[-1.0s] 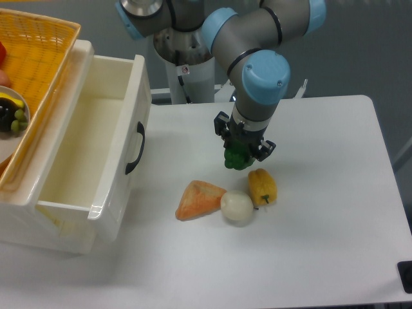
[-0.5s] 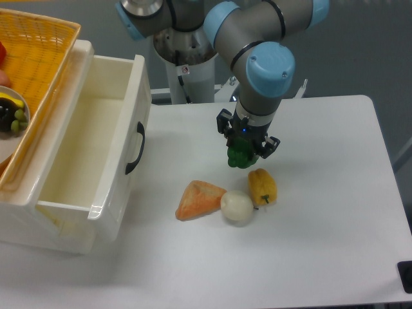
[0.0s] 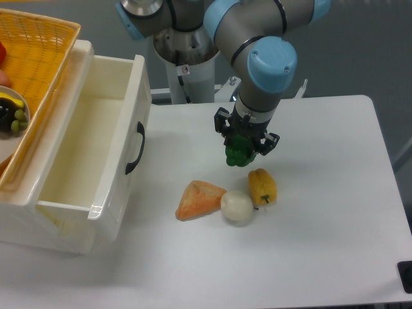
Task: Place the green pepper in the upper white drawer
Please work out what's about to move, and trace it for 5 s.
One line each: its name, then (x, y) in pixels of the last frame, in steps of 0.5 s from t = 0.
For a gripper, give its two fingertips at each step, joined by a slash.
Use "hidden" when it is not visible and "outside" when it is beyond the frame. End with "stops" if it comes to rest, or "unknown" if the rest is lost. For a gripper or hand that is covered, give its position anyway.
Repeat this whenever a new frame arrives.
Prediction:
green pepper: (239, 151) (229, 138) (203, 113) (177, 101) (143, 95) (122, 93) (114, 98) (110, 104) (104, 108) (98, 133) (95, 176)
gripper: (241, 153)/(231, 147) (230, 142)/(219, 138) (204, 111)/(191, 107) (181, 102)/(167, 98) (145, 97)/(131, 92) (123, 96)/(108, 91) (117, 102)/(102, 96) (114, 109)/(95, 102) (115, 114)/(87, 103) (123, 117)/(84, 101) (125, 117)/(83, 99)

